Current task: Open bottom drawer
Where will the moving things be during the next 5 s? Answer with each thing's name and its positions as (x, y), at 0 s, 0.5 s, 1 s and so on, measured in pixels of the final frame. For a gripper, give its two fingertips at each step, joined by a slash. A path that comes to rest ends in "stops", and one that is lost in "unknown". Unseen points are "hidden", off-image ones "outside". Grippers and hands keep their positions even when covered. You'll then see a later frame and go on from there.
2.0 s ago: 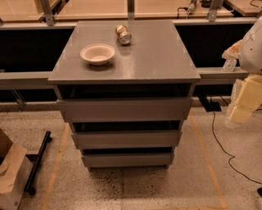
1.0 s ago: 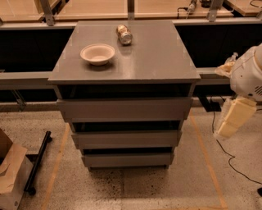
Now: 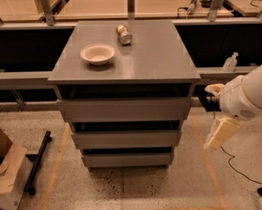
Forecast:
white robot gripper with yellow fingers: (205, 89)/(207, 149) (193, 105)/(195, 159) (182, 121)/(184, 169) (180, 124)/(183, 171) (174, 127)/(176, 171) (165, 133)/(168, 174) (160, 139)/(164, 178) (159, 140)/(159, 176) (158, 140)/(157, 174) (157, 141)/(156, 173) (157, 144)/(155, 175)

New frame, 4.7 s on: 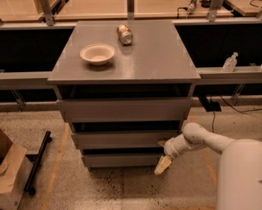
grey bottom drawer: (128, 158) (128, 158) (128, 158) (128, 158) (128, 158) (128, 158) (128, 158) (128, 158) (128, 160) (128, 162) (128, 165)
white robot gripper with yellow fingers: (158, 142)/(156, 174) (157, 145)/(155, 175) (155, 147)/(153, 177) (155, 152)/(152, 180) (157, 152)/(152, 179) (159, 151)/(152, 176) (158, 149)/(151, 174) (157, 148)/(150, 173) (157, 151)/(150, 177) (157, 156)/(150, 183) (158, 162)/(150, 190)

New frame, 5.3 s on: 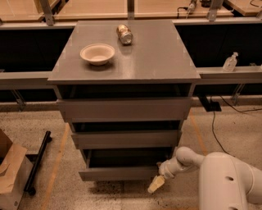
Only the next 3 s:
grey bottom drawer: (128, 166) (128, 167) (128, 168) (128, 170) (128, 173) (128, 177) (128, 178)
white robot gripper with yellow fingers: (157, 163)/(149, 192) (157, 165)/(150, 192) (156, 167)/(149, 191) (155, 170)/(149, 190) (155, 175)/(151, 191) (154, 181)/(152, 191) (160, 177)/(153, 197)

